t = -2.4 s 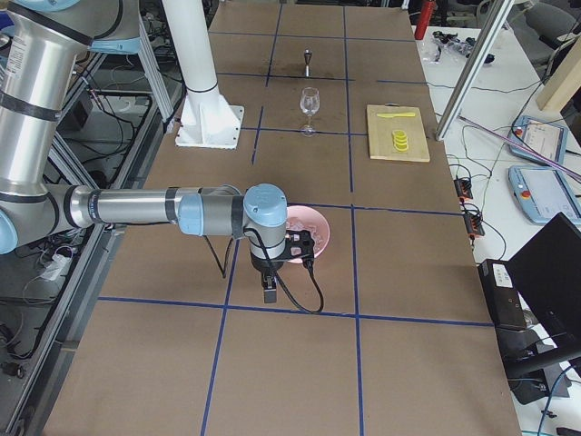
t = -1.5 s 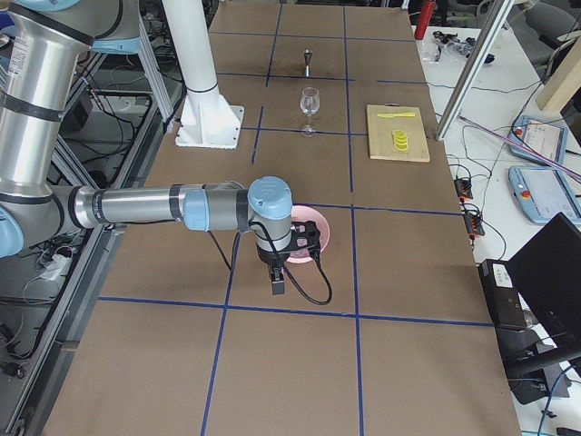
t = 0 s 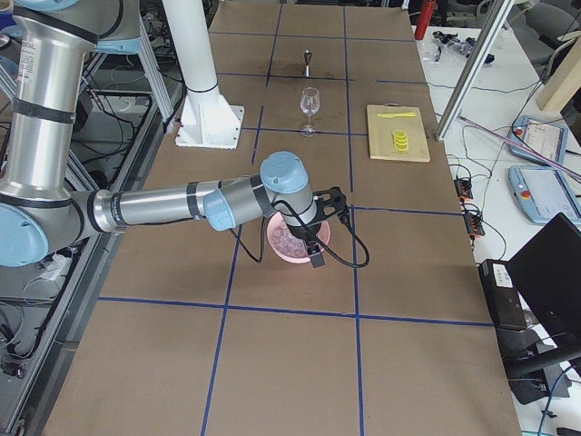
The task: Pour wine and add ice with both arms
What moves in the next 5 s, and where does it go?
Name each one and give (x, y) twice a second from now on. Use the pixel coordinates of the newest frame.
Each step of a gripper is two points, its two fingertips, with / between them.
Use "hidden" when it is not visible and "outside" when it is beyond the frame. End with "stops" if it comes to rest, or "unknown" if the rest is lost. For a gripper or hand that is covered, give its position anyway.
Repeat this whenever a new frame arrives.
robot's left gripper: outside (342, 15)/(334, 22) (330, 30)/(322, 38) (318, 43)/(312, 52) (311, 52)/(306, 61) (309, 60)/(305, 69) (310, 65)/(306, 73) (311, 65)/(309, 69) stops

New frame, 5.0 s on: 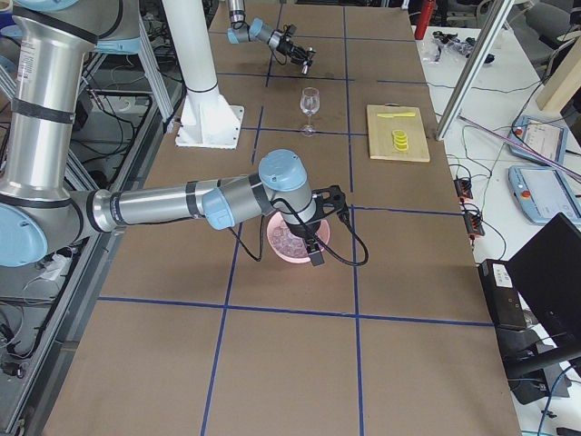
steel jigger: (308, 61) (309, 59) (310, 57) (310, 55) (310, 62) (310, 69) (310, 75) (310, 74) (311, 72) stops
robot's left gripper: (311, 65)/(310, 67) (312, 59)/(311, 61) (313, 53)/(311, 56) (316, 58)/(314, 61) (321, 67)/(318, 71) (319, 75)/(317, 79) (317, 81)/(315, 86) (319, 79)/(317, 84) (320, 74)/(319, 79) (321, 71)/(320, 76) (321, 70)/(320, 75)

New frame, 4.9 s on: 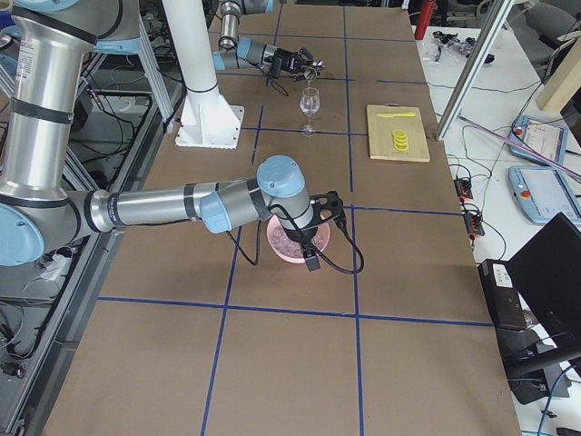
steel jigger: (313, 70) (314, 69) (314, 65) (314, 59) (314, 52) (313, 54) (311, 53) (308, 49) (302, 40) (302, 45) (303, 49)
robot's left gripper: (321, 70)/(320, 75) (322, 69)/(320, 74) (322, 67)/(321, 71) (323, 58)/(322, 63) (323, 52)/(322, 57) (321, 55)/(319, 60) (318, 54)/(316, 59) (313, 51)/(311, 55) (307, 43)/(305, 46) (306, 48)/(304, 50) (307, 58)/(305, 59)

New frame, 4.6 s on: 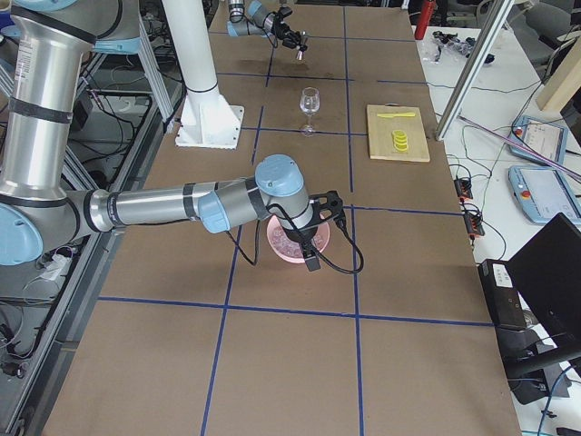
steel jigger: (302, 46) (304, 51) (305, 55) (306, 59) stops
robot's left gripper: (306, 51)/(304, 52) (307, 59)/(306, 61) (309, 63)/(308, 65) (310, 63)/(308, 65) (310, 64)/(308, 66) (310, 67)/(308, 69) (310, 67)/(308, 69) (310, 67)/(308, 69) (310, 67)/(308, 70) (310, 66)/(307, 71) (312, 59)/(305, 68)

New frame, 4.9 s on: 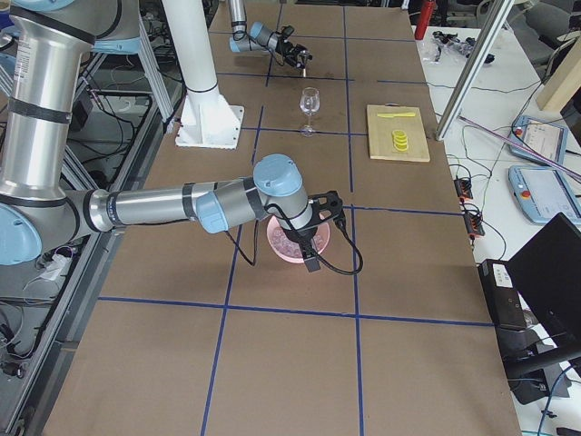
robot's left gripper: (311, 61)/(304, 69) (313, 53)/(307, 61) (314, 44)/(308, 52) (323, 32)/(316, 41) (345, 18)/(338, 31) (362, 9)/(356, 23) (361, 2)/(357, 15) outside/(346, 2) (325, 0)/(326, 7) outside/(315, 3) outside/(316, 3)
robot's right gripper: (308, 237)/(316, 266) (308, 237)/(316, 266) (308, 237)/(316, 266) (308, 236)/(316, 266) (309, 237)/(316, 266) (308, 237)/(316, 266) (306, 239)/(313, 269) (303, 241)/(310, 271) (302, 241)/(309, 271) (304, 235)/(310, 265) (309, 216)/(312, 245)

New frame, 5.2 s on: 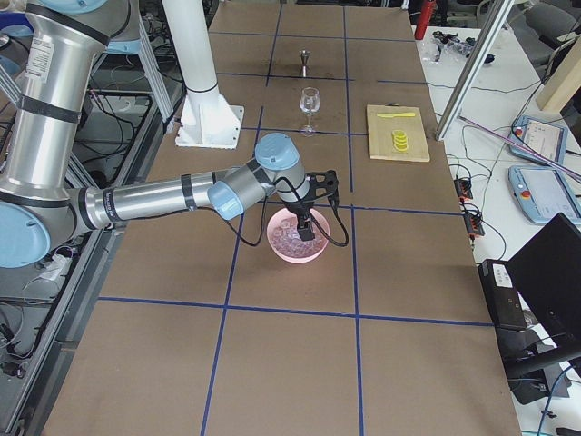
clear ice cube: (298, 239) (298, 239) (298, 239) (298, 239) (299, 233) (300, 228) (310, 188) (321, 142) (320, 106) (314, 85) (312, 87)
robot's right gripper: (310, 210)/(312, 238) (304, 208)/(306, 233) (302, 212)/(303, 233) (301, 223)/(301, 239) (299, 227)/(299, 240) (301, 226)/(301, 231) (309, 192)/(310, 198) (325, 140)/(325, 145) (317, 94)/(317, 98) (314, 80)/(315, 84) (312, 84)/(312, 88)

